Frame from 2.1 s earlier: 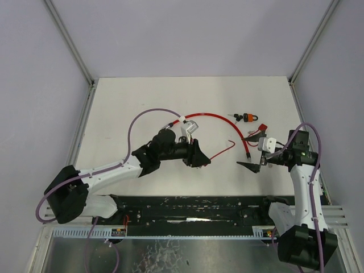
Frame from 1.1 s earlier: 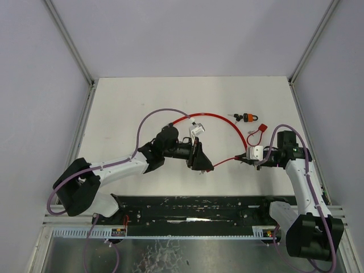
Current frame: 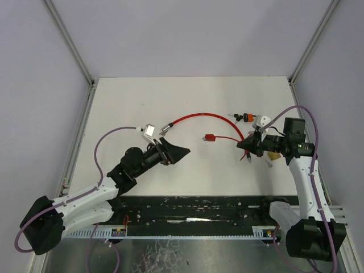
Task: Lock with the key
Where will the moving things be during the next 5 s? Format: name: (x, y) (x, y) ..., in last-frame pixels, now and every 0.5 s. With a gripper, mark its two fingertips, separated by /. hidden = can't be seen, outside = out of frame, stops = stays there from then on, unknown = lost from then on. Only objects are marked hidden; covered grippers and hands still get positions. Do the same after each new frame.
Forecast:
red cable padlock with key: (222, 139) (222, 138) (224, 139) (225, 141) (225, 144) (224, 146) (222, 147) (218, 149) (211, 152) (216, 149) (225, 134)
robot's left gripper: (184, 151)/(191, 151) (197, 142)/(205, 131) (208, 142)/(217, 129) (212, 140)/(218, 131) (214, 137)/(217, 133) (218, 131)/(220, 129) (219, 127)/(221, 126) (218, 125)/(220, 125) (218, 133)/(220, 135) (224, 131)/(224, 134) (231, 118)/(232, 121)
robot's right gripper: (237, 144)/(237, 144) (237, 143)/(237, 143) (238, 143)/(238, 143) (237, 146)/(237, 146) (235, 152)/(235, 152) (234, 155)/(234, 155) (233, 159)/(234, 149) (233, 158)/(235, 145) (229, 153)/(232, 140) (225, 152)/(226, 138) (220, 144)/(220, 131)

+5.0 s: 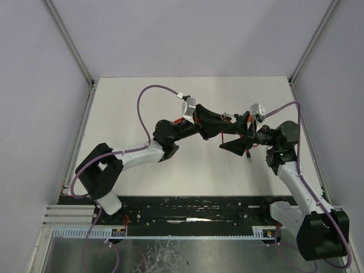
red cable padlock with key: (225, 134) (226, 140) (228, 146) (230, 142) (232, 140) (233, 140) (234, 139) (234, 140) (231, 140) (221, 143) (217, 150)
robot's left gripper: (231, 118)/(232, 121) (230, 120)/(231, 123) (232, 123)/(232, 125) (232, 121)/(234, 129) (232, 121)/(234, 132) (233, 125)/(234, 131) (235, 129)/(235, 134) (234, 128)/(234, 130) (229, 125)/(229, 128) (226, 135)/(226, 138) (223, 144)/(223, 147)
robot's right gripper: (220, 145)/(220, 131) (219, 146)/(220, 134) (219, 140)/(219, 138) (220, 138)/(220, 138) (225, 136)/(225, 136) (225, 136)/(225, 136) (226, 135)/(226, 135) (226, 136)/(226, 136) (226, 140)/(228, 130) (231, 152)/(232, 134) (231, 160)/(232, 137)

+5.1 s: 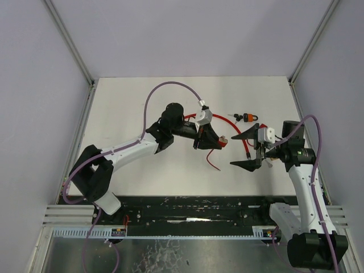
red cable padlock with key: (217, 151) (217, 156) (217, 157) (216, 158) (216, 161) (216, 164) (215, 165) (214, 167) (219, 166) (218, 163) (215, 156)
robot's left gripper: (223, 144)/(223, 148) (222, 150)/(221, 153) (222, 150)/(221, 153) (220, 153)/(219, 155) (221, 154)/(220, 156) (220, 156)/(219, 159) (220, 157)/(219, 160) (221, 157)/(218, 162) (218, 148)/(216, 159) (205, 129)/(208, 148) (202, 126)/(207, 147)
robot's right gripper: (230, 161)/(231, 138) (230, 165)/(231, 141) (231, 166)/(232, 142) (231, 162)/(229, 139) (230, 161)/(225, 139) (226, 163)/(220, 146) (223, 163)/(216, 152) (221, 160)/(217, 152) (227, 161)/(226, 152) (227, 156)/(228, 148) (227, 145)/(229, 138)

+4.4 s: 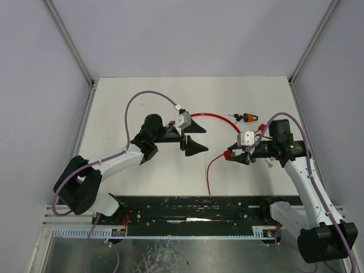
red cable padlock with key: (219, 164) (215, 157) (213, 153) (211, 154) (207, 156) (203, 159) (203, 161) (204, 163) stops
robot's left gripper: (207, 132)/(209, 148) (202, 124)/(207, 145) (215, 134)/(219, 149) (224, 138)/(225, 143) (220, 143)/(220, 144) (214, 155)/(214, 156) (216, 160)/(216, 161) (219, 162)/(218, 163) stops
robot's right gripper: (227, 158)/(228, 149) (227, 146)/(229, 139) (227, 141)/(229, 136) (227, 139)/(230, 134) (229, 142)/(234, 130) (230, 155)/(232, 137) (222, 156)/(221, 144) (221, 158)/(219, 147) (220, 161)/(218, 149) (219, 162)/(217, 152) (218, 160)/(217, 156)

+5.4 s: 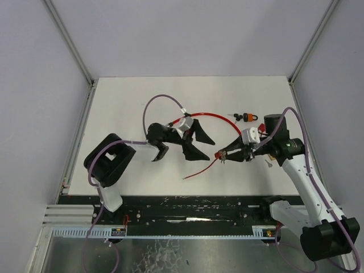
red cable padlock with key: (209, 163) (222, 129) (213, 146) (210, 148) (207, 150) (205, 151) (207, 156) stops
robot's left gripper: (215, 143)/(211, 157) (194, 119)/(198, 131) (214, 136)/(217, 151) (224, 145)/(224, 146) (215, 146)/(216, 147) (214, 152)/(214, 153) (216, 157)/(216, 158) stops
robot's right gripper: (220, 157)/(219, 152) (230, 120)/(231, 117) (220, 137)/(221, 134) (218, 141)/(218, 138) (227, 151)/(229, 133) (227, 157)/(227, 148) (225, 160)/(224, 153) (223, 161)/(222, 156) (222, 161)/(221, 158) (221, 159)/(221, 157) (222, 158)/(222, 155)

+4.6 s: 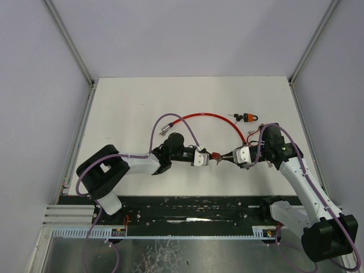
red cable padlock with key: (208, 156) (207, 154) (207, 153) (206, 151) (204, 147) (204, 141) (203, 139) (206, 139) (208, 138) (208, 136) (208, 123)
robot's left gripper: (217, 158)/(217, 159) (216, 158)/(216, 159) (216, 157)/(216, 158) (213, 151)/(213, 152) (212, 147)/(212, 148) (210, 138)/(211, 139) (212, 136)/(213, 137) (216, 137)/(217, 138) (217, 136)/(218, 136) (217, 135)/(218, 135) (218, 115)/(219, 116)
robot's right gripper: (221, 158)/(221, 157) (222, 158)/(222, 155) (221, 157)/(221, 156) (219, 151)/(219, 151) (218, 150)/(219, 144) (217, 152)/(220, 137) (214, 142)/(218, 131) (215, 137)/(217, 131) (215, 136)/(217, 130) (215, 135)/(217, 127) (221, 125)/(224, 108)

